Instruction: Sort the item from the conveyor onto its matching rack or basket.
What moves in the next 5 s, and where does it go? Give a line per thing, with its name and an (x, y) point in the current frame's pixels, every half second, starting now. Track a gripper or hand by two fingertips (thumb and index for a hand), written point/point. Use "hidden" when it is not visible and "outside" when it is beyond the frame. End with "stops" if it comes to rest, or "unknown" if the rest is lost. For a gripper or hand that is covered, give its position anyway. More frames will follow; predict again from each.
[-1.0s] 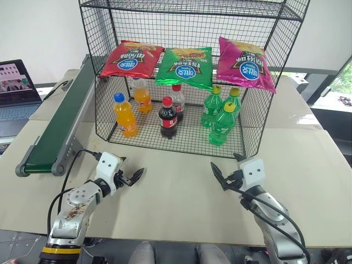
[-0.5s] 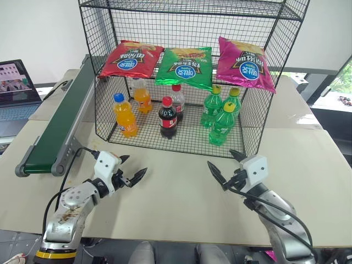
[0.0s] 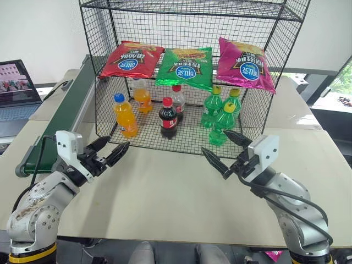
red chip bag: (132, 59) (136, 52) (52, 33) (88, 64) (76, 79) (71, 92) (63, 108) (49, 129) (40, 153) (64, 123) (96, 78)
left gripper: (110, 137)/(130, 142) (118, 144)/(137, 150) (127, 151)/(145, 162) (125, 157)/(144, 167) (97, 151)/(117, 154) (18, 160)/(23, 166) (12, 168)/(24, 188) (24, 172)/(34, 190) (20, 168)/(30, 186) (46, 120)/(51, 131) (80, 62)/(83, 70)
right gripper: (201, 147)/(222, 130) (202, 151)/(224, 136) (202, 157)/(224, 143) (200, 157)/(222, 144) (187, 155)/(205, 134) (168, 163)/(174, 131) (165, 170)/(167, 135) (167, 172)/(170, 136) (166, 167)/(169, 133) (170, 156)/(179, 125) (175, 143)/(190, 116)
human hand: outside (119, 51)/(122, 57) (43, 23)/(40, 30) (76, 65)/(81, 74) outside outside outside outside outside outside outside

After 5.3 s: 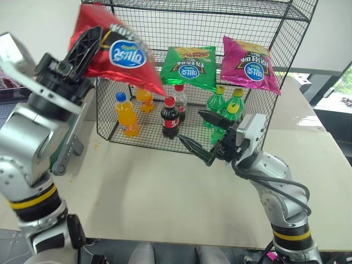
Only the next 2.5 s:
red chip bag: (115, 51) (138, 62) (133, 59) (133, 57) (135, 58) (137, 58)
left gripper: (101, 26)/(102, 33) (120, 52)/(120, 57) (116, 55)/(116, 60) (114, 68)/(114, 72) (113, 84)/(114, 89) (112, 101)/(113, 106)
right gripper: (178, 135)/(197, 111) (182, 128)/(205, 106) (179, 100)/(206, 75) (181, 107)/(208, 83) (185, 123)/(209, 102) (189, 140)/(211, 122)

